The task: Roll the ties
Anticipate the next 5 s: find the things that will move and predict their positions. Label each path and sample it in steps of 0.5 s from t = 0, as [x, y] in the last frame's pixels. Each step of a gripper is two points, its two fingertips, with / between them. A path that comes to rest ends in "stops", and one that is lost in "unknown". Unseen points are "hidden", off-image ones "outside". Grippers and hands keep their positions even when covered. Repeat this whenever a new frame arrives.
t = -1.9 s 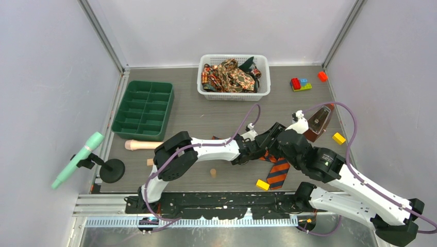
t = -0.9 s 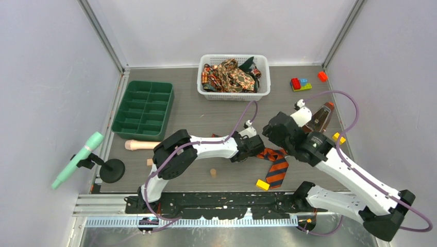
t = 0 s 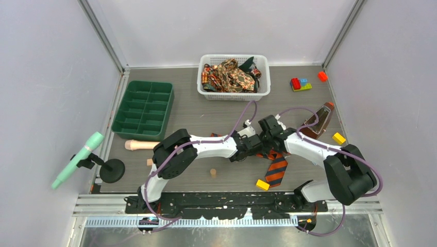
robot's left gripper: [221, 143]/[222, 144] [221, 143]/[222, 144] [220, 142]/[221, 143] [216, 136]/[218, 137] [216, 134]/[219, 136] [216, 133]/[220, 137] [217, 132]/[223, 137] [219, 126]/[225, 130] [173, 123]/[184, 122] [167, 136]/[178, 133] [168, 136]/[179, 133]
robot's right gripper: [253, 148]/[253, 148] [254, 145]/[254, 146] [254, 147]/[254, 147] [254, 146]/[254, 146] [253, 146]/[254, 147] [257, 129]/[264, 135] [266, 126]/[275, 134] [267, 122]/[279, 131] [227, 119]/[245, 120] [203, 128]/[218, 117] [207, 135]/[218, 121]

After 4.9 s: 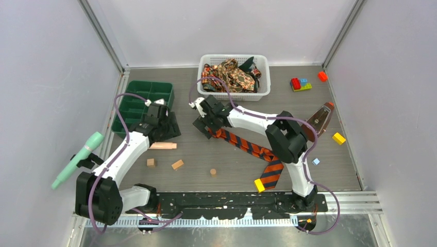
orange and navy striped tie: [258, 151] [258, 151] [258, 151] [257, 151] [253, 152] [247, 155] stops
robot's left gripper: [168, 136]/[179, 133] [169, 136]/[181, 132] [169, 136]/[181, 132] [171, 135]/[181, 132] [174, 133]/[182, 130] [170, 134]/[178, 131] [168, 135]/[179, 131] [168, 140]/[185, 133] [161, 137]/[180, 129] [159, 136]/[176, 128] [176, 143]/[187, 138]
robot's right gripper: [207, 134]/[218, 121] [210, 138]/[220, 125] [213, 137]/[220, 128] [212, 136]/[218, 129] [208, 139]/[212, 133] [201, 157]/[205, 146] [197, 160]/[205, 145] [196, 134]/[214, 130] [212, 133]/[230, 136] [211, 135]/[228, 141] [204, 148]/[211, 151]

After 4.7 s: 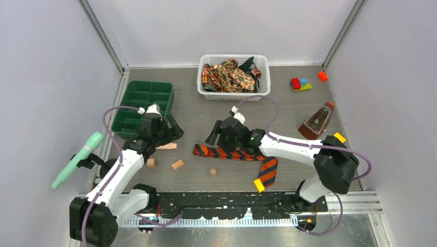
robot's left gripper: [168, 138]/[182, 131] [179, 144]/[189, 139] [184, 147]/[193, 143] [190, 149]/[201, 146] [193, 152]/[205, 150] [198, 152]/[208, 150] [200, 150]/[207, 149] [201, 149]/[206, 149] [201, 148]/[204, 148] [199, 146]/[203, 146] [197, 145]/[201, 144]
robot's right gripper: [207, 141]/[220, 146] [205, 151]/[210, 153] [208, 152]/[211, 153] [211, 151]/[214, 153] [211, 151]/[214, 153] [212, 151]/[214, 152] [211, 151]/[214, 153] [214, 149]/[218, 151] [234, 150]/[236, 151] [237, 153]/[238, 153] [234, 155]/[235, 155]

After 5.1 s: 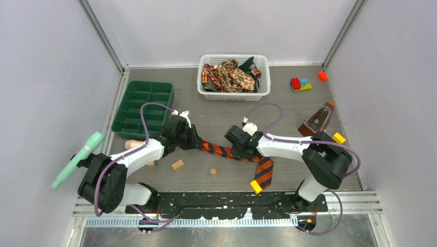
robot's left gripper: [197, 144]/[201, 144] [193, 143]/[198, 143] [194, 140]/[199, 142] [199, 141]/[202, 144] [202, 141]/[208, 146] [205, 142]/[212, 149] [206, 145]/[213, 151] [208, 146]/[214, 152] [213, 145]/[222, 151] stops
robot's right gripper: [233, 155]/[234, 155] [234, 153]/[238, 154] [242, 146]/[246, 148] [252, 144]/[258, 147] [254, 145]/[262, 149] [258, 146]/[266, 150] [258, 146]/[267, 150] [259, 145]/[267, 149] [257, 153]/[266, 157] [249, 161]/[249, 161] [246, 165]/[246, 165]

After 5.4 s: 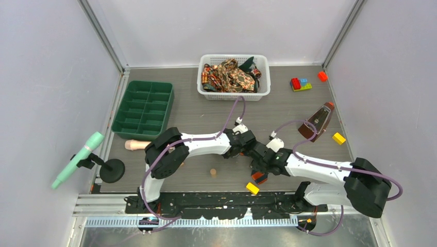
robot's left gripper: [213, 145]/[220, 150] [213, 145]/[220, 149] [213, 144]/[223, 151] [216, 142]/[226, 148] [209, 135]/[211, 136] [210, 137]/[212, 138] [215, 140]/[216, 141] stops
robot's right gripper: [253, 165]/[253, 165] [266, 158]/[266, 158] [263, 155]/[266, 157] [264, 155]/[268, 157] [256, 156]/[257, 156] [241, 162]/[241, 162] [242, 162]/[242, 162] [244, 164]/[244, 164] [256, 164]/[257, 164] [269, 159]/[270, 159] [279, 150]/[281, 150]

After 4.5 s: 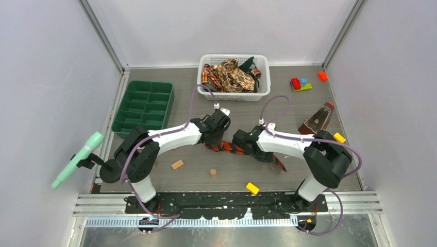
robot's left gripper: [216, 142]/[217, 142] [217, 141]/[217, 142] [216, 141]/[217, 142] [211, 136]/[215, 137] [194, 135]/[200, 135] [196, 136]/[204, 136] [198, 138]/[210, 138] [203, 141]/[216, 141] [209, 141]/[218, 142] [213, 142]/[218, 142] [213, 142]/[217, 142]
robot's right gripper: [270, 158]/[271, 158] [280, 149]/[281, 149] [265, 139]/[268, 140] [250, 139]/[253, 141] [222, 147]/[225, 148] [217, 146]/[220, 147] [219, 145]/[222, 146] [221, 145]/[224, 147] [222, 145]/[225, 147] [224, 145]/[227, 147] [246, 138]/[249, 139]

